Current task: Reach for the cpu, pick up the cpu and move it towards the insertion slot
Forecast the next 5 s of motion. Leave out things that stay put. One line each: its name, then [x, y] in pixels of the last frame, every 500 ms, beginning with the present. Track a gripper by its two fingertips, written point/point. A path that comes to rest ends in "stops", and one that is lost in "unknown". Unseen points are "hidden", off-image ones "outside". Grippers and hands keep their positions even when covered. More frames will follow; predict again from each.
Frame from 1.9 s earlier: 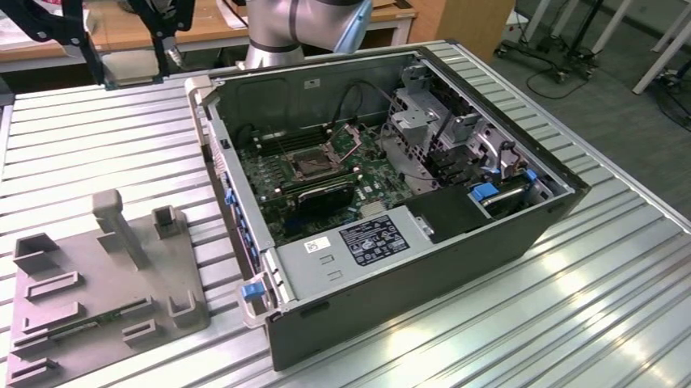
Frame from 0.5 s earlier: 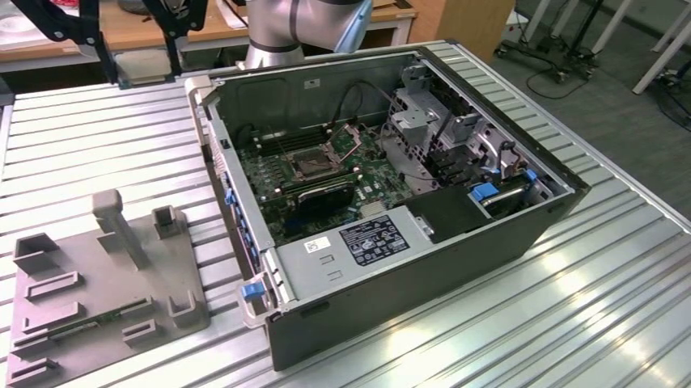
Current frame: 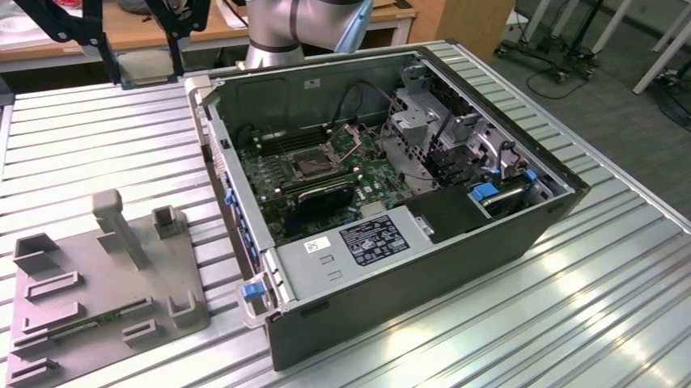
square silver CPU: [146, 66] [157, 67] [166, 69] [172, 73] [187, 73] [204, 71] [221, 70] [231, 68] [239, 68] [246, 67] [254, 67]
gripper: [177, 71]/[125, 78] [187, 71]/[136, 77] [196, 71]/[146, 78] [199, 77]/[150, 84] [213, 77]/[166, 84] [232, 75]/[187, 81] [244, 73]/[201, 80] [253, 73]/[210, 79] [261, 72]/[219, 78] [269, 71]/[227, 77] [276, 70]/[235, 77]

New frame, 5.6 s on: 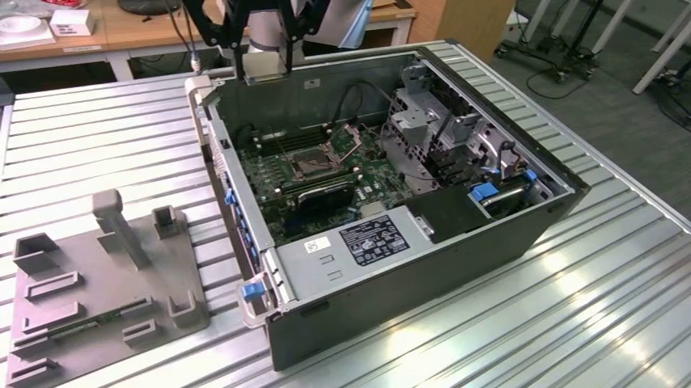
square silver CPU: [262, 67] [269, 66] [271, 66] [272, 66] [277, 65] [281, 65] [286, 64] [290, 64] [298, 63] [304, 62] [310, 60]
gripper: [282, 70]/[242, 76] [287, 69]/[248, 75] [290, 69]/[251, 75] [291, 69]/[252, 75] [291, 69]/[252, 75] [296, 68]/[257, 74] [301, 68]/[263, 74] [308, 67]/[270, 73] [315, 66]/[277, 72] [320, 65]/[284, 71] [326, 65]/[289, 70]

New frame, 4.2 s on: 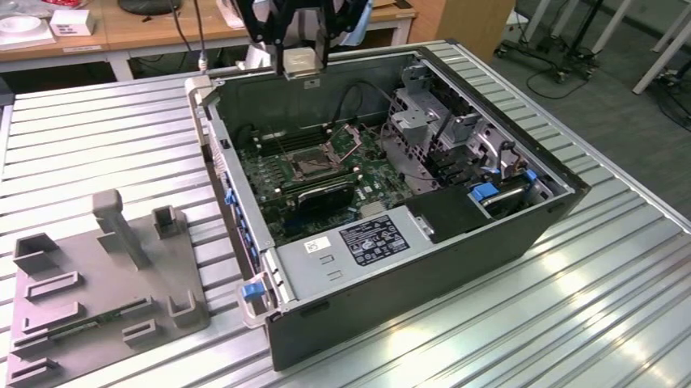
square silver CPU: [301, 63] [307, 61] [312, 60] [315, 60] [315, 60] [314, 58] [315, 55] [317, 52] [319, 50] stops
gripper: [317, 66]/[280, 71] [323, 65]/[286, 71] [328, 64]/[292, 70] [330, 64]/[294, 70] [330, 64]/[294, 70] [329, 62]/[294, 68] [331, 59]/[296, 64] [332, 56]/[298, 61] [334, 53]/[301, 58] stops

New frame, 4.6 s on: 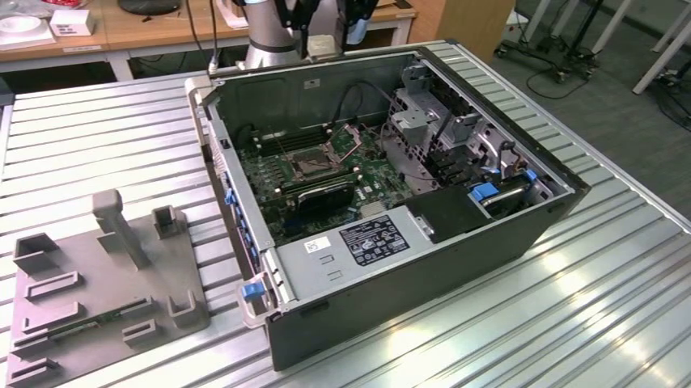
square silver CPU: [322, 47] [322, 47] [323, 46] [324, 46] [323, 45] [322, 43] [321, 40] [326, 38] stops
gripper: [336, 51]/[303, 56] [337, 50]/[305, 54] [338, 49]/[306, 54] [338, 49]/[306, 54] [338, 49]/[306, 54] [336, 47]/[304, 52] [334, 44]/[302, 48] [337, 41]/[307, 45] [343, 40]/[312, 45] stops

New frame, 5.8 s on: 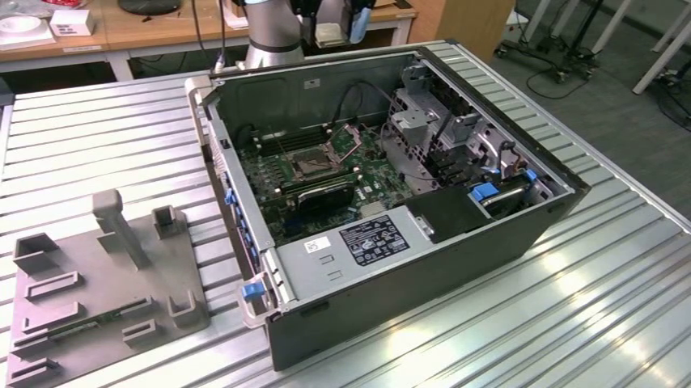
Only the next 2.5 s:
square silver CPU: [330, 34] [328, 36] [325, 37] [323, 38] [322, 43] [322, 48]
gripper: [342, 38]/[312, 42] [338, 35]/[308, 39] [334, 36]/[305, 40] [335, 41]/[307, 45] [335, 47]/[307, 51] [335, 52]/[307, 56]

